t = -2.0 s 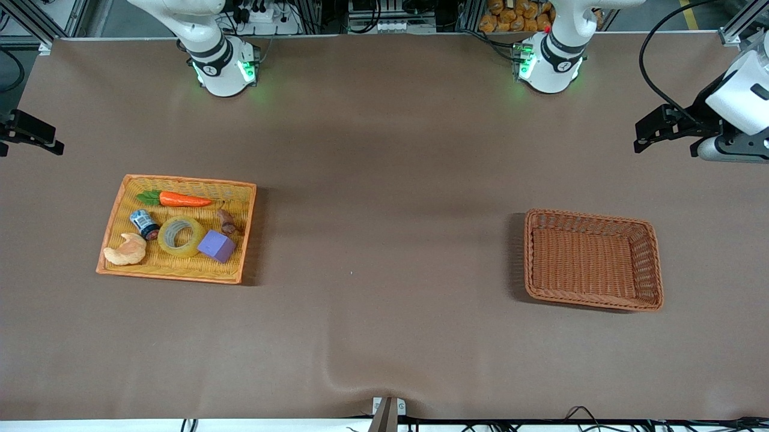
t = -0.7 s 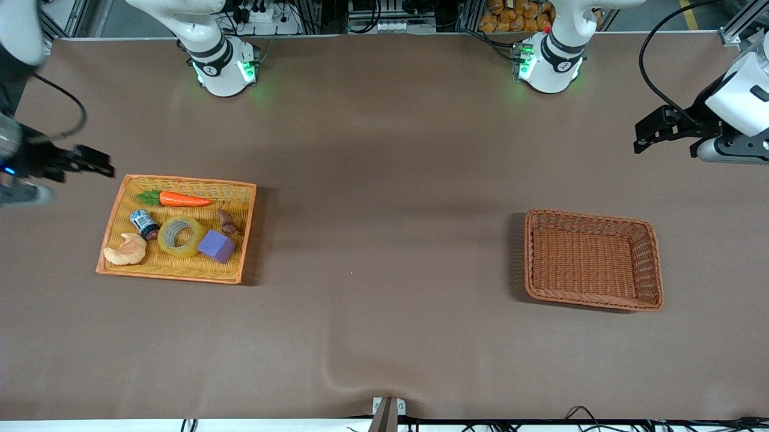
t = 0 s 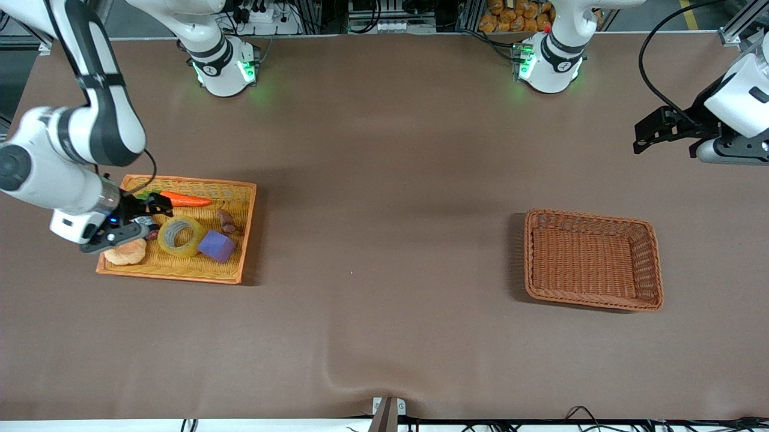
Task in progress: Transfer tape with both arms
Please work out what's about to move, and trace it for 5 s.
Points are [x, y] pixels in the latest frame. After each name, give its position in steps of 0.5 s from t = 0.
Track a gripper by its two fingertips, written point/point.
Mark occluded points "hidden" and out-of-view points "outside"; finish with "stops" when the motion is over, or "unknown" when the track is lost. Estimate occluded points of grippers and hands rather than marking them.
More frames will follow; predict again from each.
yellow tape roll: [181, 236] [181, 236] [181, 236] [175, 237] [165, 238] [182, 238] [273, 234] [364, 231] [378, 230] [383, 230] [388, 229]
robot's left gripper: [637, 150]/[688, 153] [637, 150]/[688, 153] [637, 150]/[688, 153] [637, 151]/[688, 153] [636, 152]/[687, 154] [635, 152]/[686, 155] [634, 153]/[684, 155] [634, 153]/[684, 155] [637, 155]/[686, 157] [641, 186]/[686, 184] [633, 197]/[673, 193]
robot's right gripper: [135, 226]/[169, 214] [161, 239]/[189, 222] [171, 239]/[199, 221] [183, 237]/[201, 225] [188, 233]/[194, 229] [164, 226]/[172, 221] [285, 208]/[294, 204] [385, 225]/[393, 224] [401, 225]/[409, 223] [384, 229]/[414, 223] [325, 244]/[364, 243]

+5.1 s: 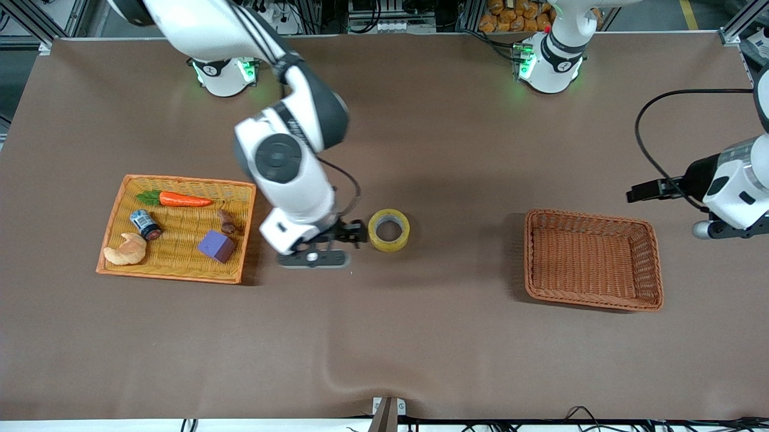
yellow tape roll: [388, 229] [388, 229] [388, 229] [388, 229] [388, 229] [388, 229] [385, 228] [431, 245] [544, 273] [602, 276] [601, 263]
robot's left gripper: [628, 199]/[667, 194] [540, 197]/[578, 186] [469, 184]/[510, 180] [411, 214]/[445, 208] [388, 227]/[419, 219] [391, 226]/[417, 219] [397, 225]/[404, 223] [422, 233]/[429, 229] [557, 261]/[562, 254] [605, 261]/[608, 253] [607, 250]/[610, 243]
robot's right gripper: [316, 245]/[355, 244] [187, 230]/[229, 232] [89, 200]/[133, 201] [43, 175]/[91, 171] [32, 160]/[80, 157] [27, 156]/[75, 157] [18, 156]/[68, 156] [29, 152]/[77, 153] [38, 159]/[85, 159] [43, 162]/[88, 162] [42, 168]/[88, 168]

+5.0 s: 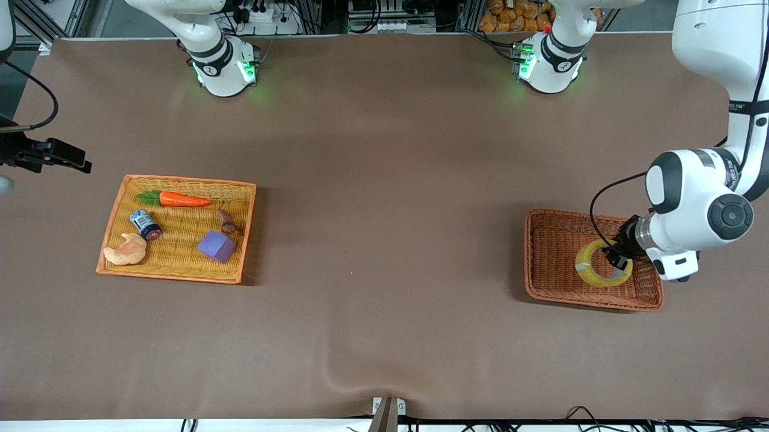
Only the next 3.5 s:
yellow tape roll: [603, 264] [587, 254] stops
robot's left gripper: [607, 252]/[610, 244] [602, 252]/[615, 230] [605, 226]/[635, 206] [621, 163]/[668, 162] [634, 151]/[685, 153] [629, 162]/[680, 167] [629, 148]/[680, 151] [628, 148]/[678, 150]
robot's right gripper: [43, 167]/[88, 168] [23, 170]/[71, 171] stops

